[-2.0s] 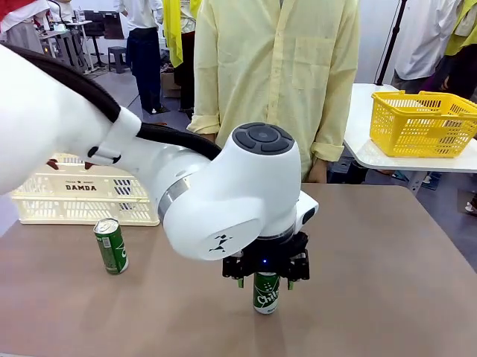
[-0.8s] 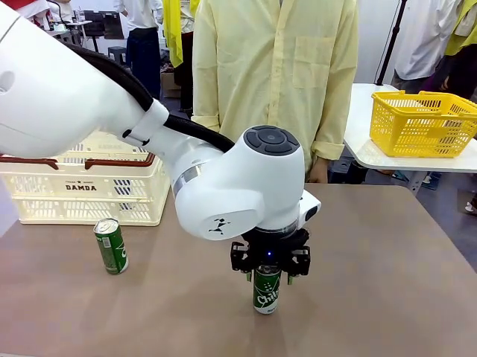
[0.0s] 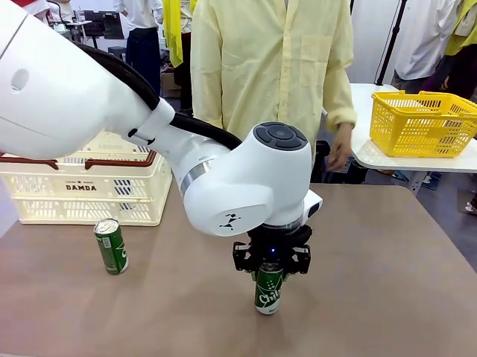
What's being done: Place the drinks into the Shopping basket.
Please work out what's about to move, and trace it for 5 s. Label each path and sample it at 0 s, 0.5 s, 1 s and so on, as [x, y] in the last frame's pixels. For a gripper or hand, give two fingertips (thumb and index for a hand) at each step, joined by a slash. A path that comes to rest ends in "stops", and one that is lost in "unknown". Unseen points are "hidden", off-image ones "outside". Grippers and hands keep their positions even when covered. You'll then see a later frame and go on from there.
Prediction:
green soda can: [268, 289] [250, 224] [127, 117] [112, 114] [98, 112] [89, 128] [84, 156] [79, 184] [73, 199] [69, 208] [69, 208]
blue drink can: hidden hidden hidden hidden hidden hidden hidden [348, 58] [313, 76] [277, 93] [278, 87]
human hand on the left: outside [227, 189]/[222, 200] [227, 190]/[223, 201] [227, 190]/[223, 201] [227, 190]/[223, 201] [228, 187]/[223, 198] [229, 183]/[224, 194] [229, 179]/[224, 189] [257, 138]/[258, 147] [282, 93]/[291, 102] [274, 80]/[288, 92]
human hand on the right: [329, 164]/[331, 170] [437, 91]/[449, 92] [446, 116]/[464, 115] [439, 116]/[455, 115] [433, 115]/[447, 115] [414, 100]/[423, 97] [386, 74]/[388, 68] [357, 48]/[354, 38] [310, 59]/[304, 53] [269, 73]/[262, 72] [272, 64]/[267, 65]
robot's left gripper: [285, 280]/[258, 278] [266, 215]/[239, 215] [140, 109]/[115, 117] [119, 111]/[94, 121] [116, 105]/[94, 111] [97, 126]/[76, 130] [84, 156]/[63, 160] [90, 157]/[63, 161] [92, 146]/[59, 152] [99, 116]/[69, 137] outside

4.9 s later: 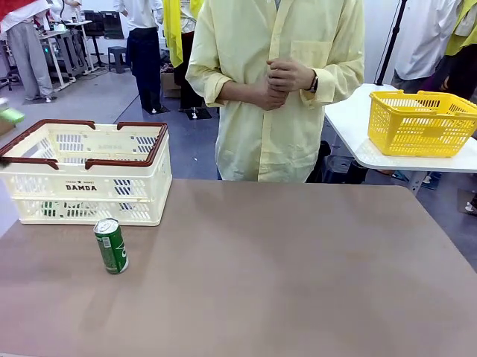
blue drink can: [277, 88] [279, 83] [281, 77] [269, 82] [249, 119] [223, 178] [206, 216] [203, 226] [199, 235] stops
human hand on the left: [274, 80]/[288, 92] [273, 77]/[290, 90] [273, 77]/[291, 89] [276, 76]/[279, 87] [263, 113]/[256, 123] [238, 175]/[226, 183] [225, 206]/[211, 213] [227, 189]/[221, 199] [230, 173]/[231, 184] [216, 178]/[214, 189] [202, 183]/[198, 193]
human hand on the right: [274, 65]/[267, 62] [268, 63]/[268, 74] [278, 61]/[267, 63] [277, 111]/[272, 121] [283, 145]/[283, 156] [293, 167]/[297, 177] [297, 180]/[303, 190] [292, 181]/[298, 191] [286, 182]/[292, 192] [282, 183]/[288, 192] [279, 183]/[285, 193]
robot's left gripper: [14, 126]/[5, 166] outside outside [38, 165]/[22, 191] [104, 195]/[69, 186] [103, 209]/[66, 202] [120, 221]/[80, 221] [6, 180]/outside outside outside [85, 180]/[47, 187]

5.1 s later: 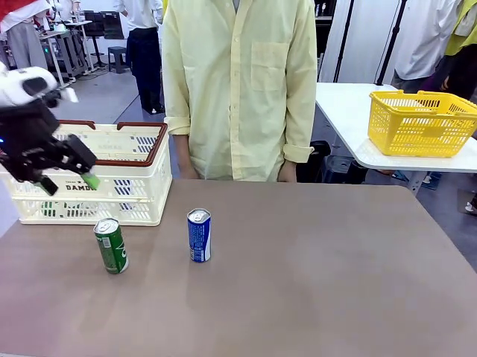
green soda can: [111, 246] [111, 246] [111, 246] [111, 246] [111, 246] [111, 246] [111, 245] [92, 222] [66, 169] [73, 134] [87, 144]
human hand on the left: [200, 184]/[195, 193] [191, 183]/[186, 193] [193, 183]/[188, 193] [202, 183]/[197, 194] [219, 183]/[214, 194] [230, 182]/[225, 193] [220, 183]/[216, 193] [207, 182]/[202, 193] [199, 183]/[193, 193] [200, 183]/[195, 193] [203, 182]/[198, 193]
human hand on the right: [278, 183]/[284, 193] [281, 183]/[287, 193] [288, 181]/[294, 191] [297, 180]/[303, 189] [306, 184]/[312, 194] [320, 190]/[325, 199] [309, 189]/[314, 199] [300, 188]/[305, 197] stops
robot's left gripper: [97, 188]/[59, 193] [116, 204]/[77, 203] [124, 222]/[87, 220] [123, 231]/[86, 229] [128, 242]/[91, 239] [126, 248]/[95, 245] [121, 249]/[99, 246] [110, 226]/[87, 226] [66, 169]/[43, 169] [84, 123]/[63, 126] [100, 146]/[80, 147]

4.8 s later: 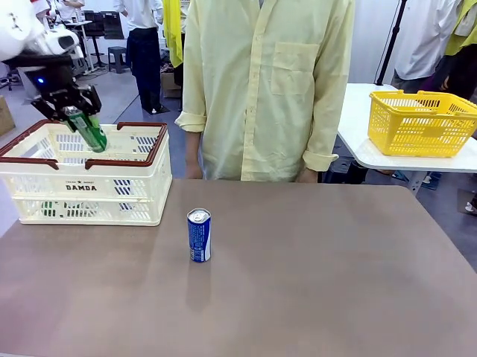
green soda can: [69, 208] [69, 208] [69, 208] [64, 207] [56, 207] [48, 207] stops
green soda can: [86, 129] [89, 165] [87, 173] [96, 181] [112, 188] [128, 195] stops
robot's left gripper: [97, 129]/[77, 132] [99, 167]/[79, 166] [97, 174]/[78, 172] [102, 172]/[73, 170] [105, 161]/[73, 162] [60, 126]/[32, 148] outside outside outside [56, 153]/[25, 176] [185, 165]/[140, 162]

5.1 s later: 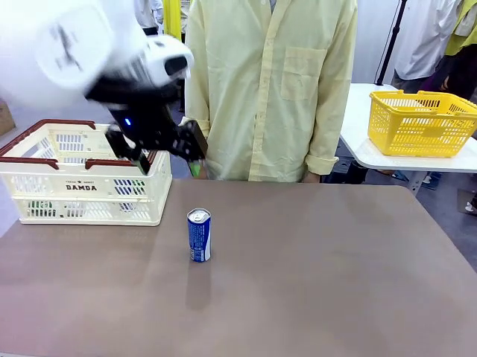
blue drink can: [199, 235] [199, 235] [199, 235] [199, 235] [199, 235] [199, 235] [199, 233] [193, 223] [139, 158] [99, 119] [98, 139]
human hand on the left: [209, 183]/[203, 193] [221, 184]/[215, 195] [231, 184]/[226, 195] [238, 185]/[233, 196] [238, 185]/[233, 195] [233, 184]/[228, 195] outside [219, 184]/[214, 194] [214, 182]/[209, 193] [211, 180]/[206, 191] [211, 178]/[206, 189]
human hand on the right: [300, 187]/[306, 197] [312, 189]/[317, 199] [322, 190]/[327, 199] [326, 189]/[332, 199] [325, 188]/[330, 197] [318, 188]/[323, 198] [310, 189]/[316, 198] [304, 188]/[310, 197] [300, 187]/[305, 197] [296, 186]/[301, 196] [294, 185]/[299, 194]
robot's left gripper: [193, 170]/[148, 167] [201, 197]/[159, 195] [208, 199]/[166, 197] [223, 226]/[185, 223] [219, 232]/[183, 229] [218, 234]/[184, 232] [213, 235]/[190, 234] [209, 229]/[187, 229] [157, 132]/[134, 135] [102, 122]/[82, 128] [107, 138]/[86, 145]

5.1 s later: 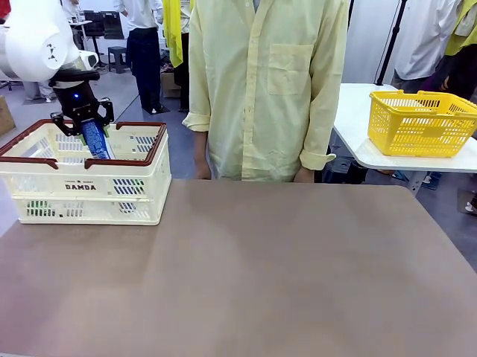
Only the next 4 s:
blue drink can: [98, 143] [104, 139] [95, 145] [87, 158] [107, 183] [128, 197] stops
human hand on the right: [294, 184]/[299, 194] [288, 185]/[293, 195] [284, 186]/[289, 196] [285, 186]/[290, 196] [287, 186]/[292, 196] [290, 186]/[296, 196] [295, 186]/[301, 196] [299, 187]/[304, 197] [301, 188]/[306, 198]
robot's left gripper: [107, 137]/[86, 143] [112, 132]/[92, 137] [103, 137]/[84, 142] [92, 155]/[73, 160] [96, 151]/[69, 157] [100, 149]/[70, 156] [101, 136]/[74, 155] [12, 95]/[18, 137] [3, 114]/[20, 157]

